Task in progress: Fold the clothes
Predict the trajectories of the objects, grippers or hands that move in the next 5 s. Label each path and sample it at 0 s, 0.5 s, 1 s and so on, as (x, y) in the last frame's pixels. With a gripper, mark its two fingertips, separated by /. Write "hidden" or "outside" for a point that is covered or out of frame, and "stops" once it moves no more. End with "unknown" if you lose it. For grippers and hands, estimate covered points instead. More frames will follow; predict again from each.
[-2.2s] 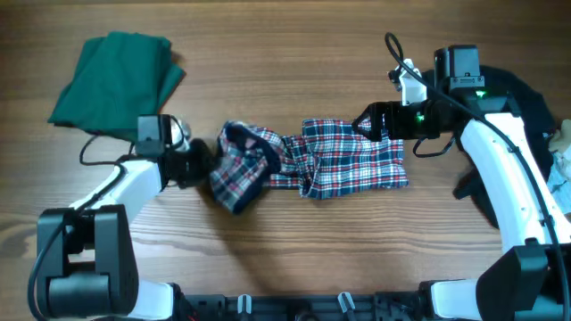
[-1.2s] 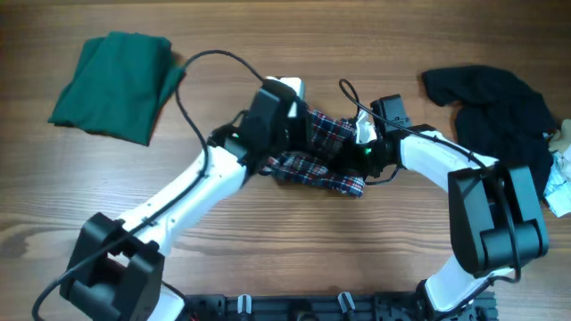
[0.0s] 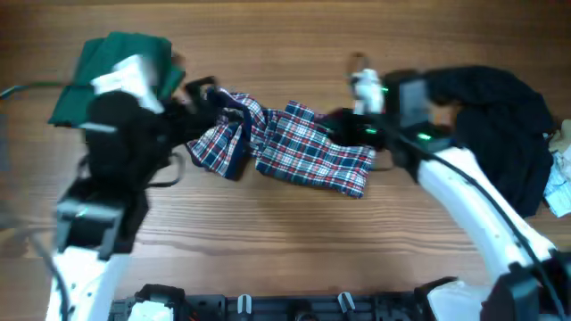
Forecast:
plaid garment with navy trim: (284, 144) (284, 141) (290, 138) (317, 138) (336, 140) (355, 150) (359, 152) (365, 156) (376, 164) (377, 175) (374, 194)
robot's left gripper: (171, 99)/(213, 81) (61, 162)/(86, 117) (42, 181)/(59, 132) (86, 178)/(105, 135) (145, 156)/(175, 126) (141, 153)/(172, 124) (148, 149)/(180, 122) stops
robot's right gripper: (313, 123)/(323, 123) (190, 140)/(219, 110) (205, 143)/(209, 139) (302, 92)/(303, 92) (365, 139)/(365, 140) (396, 179)/(426, 201) (375, 160)/(394, 160) (429, 187)/(429, 187) (395, 162)/(423, 165) (378, 173)/(380, 173) (368, 206)/(370, 206)

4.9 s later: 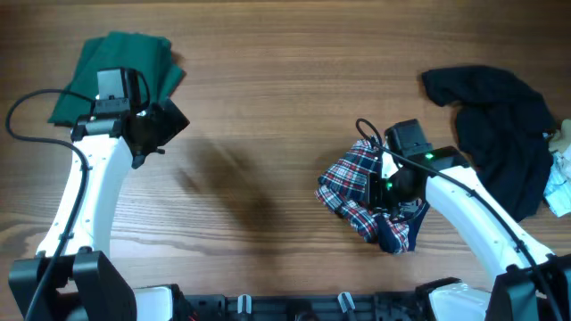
plaid garment with navy trim: (374, 194) (375, 194) (371, 191) (368, 189) (352, 169) (331, 144) (310, 119) (340, 119) (278, 61) (132, 21) (83, 17)
robot's left gripper: (147, 147)/(180, 119) (147, 146)/(180, 118) (152, 144)/(186, 119) (280, 150)/(311, 156) (332, 157)/(353, 175) (366, 178)/(367, 179) (265, 121)/(273, 113) (297, 126)/(305, 125) (271, 72)/(273, 70) (127, 5)/(130, 2) (80, 20)/(82, 18)
robot's right gripper: (370, 205)/(370, 205) (365, 160)/(368, 160) (334, 158)/(360, 160) (373, 133)/(419, 134) (393, 149)/(443, 143) (392, 157)/(442, 152) (392, 157)/(442, 152) (392, 157)/(442, 153) (391, 160)/(440, 156) (391, 165)/(440, 162) (374, 154)/(420, 153)

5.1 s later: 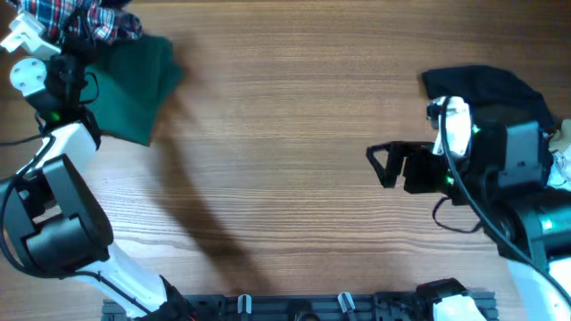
plaid garment with navy trim: (79, 18) (113, 53) (118, 78) stops
folded green garment: (118, 87) (113, 96) (111, 103) stops
robot's left gripper: (79, 14)/(81, 12) (117, 78)/(118, 74) (95, 113)/(91, 78) (122, 28)/(129, 24) (129, 19)/(129, 19) (137, 67)/(137, 67) (77, 50)/(122, 28) (79, 112)/(125, 84) (82, 120)/(128, 92) stops
robot's right gripper: (369, 152)/(413, 151) (365, 153)/(408, 148) (364, 151)/(408, 145) (361, 147)/(403, 142) (359, 154)/(401, 148) (351, 146)/(392, 141) (382, 101)/(437, 79) (442, 186)/(512, 166) (448, 205)/(519, 188) (385, 166)/(436, 146) (382, 175)/(429, 158)

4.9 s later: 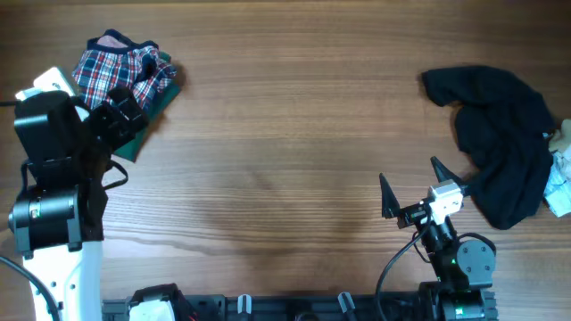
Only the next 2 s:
robot's left gripper: (83, 121)/(129, 92) (83, 121)/(129, 93) (135, 153)/(178, 154) (147, 171)/(182, 163) (146, 175)/(182, 165)

